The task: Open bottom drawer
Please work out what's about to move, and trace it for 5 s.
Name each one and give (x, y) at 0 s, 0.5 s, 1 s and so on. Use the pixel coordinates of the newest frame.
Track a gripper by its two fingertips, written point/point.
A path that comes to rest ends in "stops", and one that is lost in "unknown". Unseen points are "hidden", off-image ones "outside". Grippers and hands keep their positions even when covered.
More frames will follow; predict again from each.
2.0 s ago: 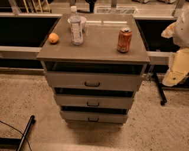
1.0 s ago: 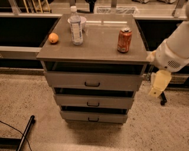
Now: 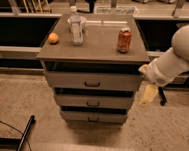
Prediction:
white gripper with yellow fingers: (139, 70)/(141, 105) (130, 84)/(128, 116) (127, 87)/(123, 117) (126, 95)/(124, 124) (125, 102)/(125, 131) (124, 101)/(124, 129) (122, 104)/(120, 131) (120, 108)/(120, 135) (117, 112)/(119, 139) (116, 115)/(119, 141) (118, 117)/(119, 142)

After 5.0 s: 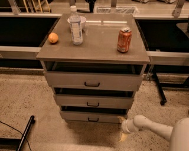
gray drawer with black handle: (94, 115) (94, 115) (94, 115) (94, 115) (94, 115) (94, 115) (93, 116) (93, 118) (93, 119) stops
white gripper with yellow fingers: (118, 117)/(119, 142) (117, 116)/(118, 141) (116, 115)/(118, 139) (116, 112)/(118, 135) (118, 111)/(118, 133) (118, 112)/(118, 129) (118, 113)/(118, 122) (117, 117)/(117, 125) (117, 116)/(118, 131) (117, 113)/(119, 135) (119, 111)/(119, 135)

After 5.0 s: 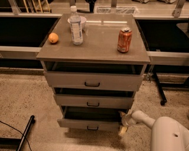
gray drawer with black handle: (93, 119) (93, 119) (93, 119) (93, 119) (93, 121) (92, 122) (92, 122) (92, 123) (92, 125) stops
white gripper with yellow fingers: (119, 111)/(119, 135) (117, 115)/(118, 139) (116, 118)/(118, 142) (114, 121)/(118, 143) (114, 124)/(117, 146) (113, 127)/(116, 147) (113, 126)/(115, 145) (113, 127)/(115, 145) (113, 131)/(115, 145) (113, 130)/(116, 145) (114, 125)/(118, 150)

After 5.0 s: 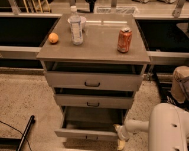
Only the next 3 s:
gray drawer with black handle: (92, 125) (92, 125) (92, 125) (92, 126) (92, 127) (92, 128) (92, 129)
white gripper with yellow fingers: (114, 125)/(118, 150) (114, 126)/(118, 150) (112, 132)/(117, 150) (112, 134)/(115, 150) (112, 135)/(115, 150) stops

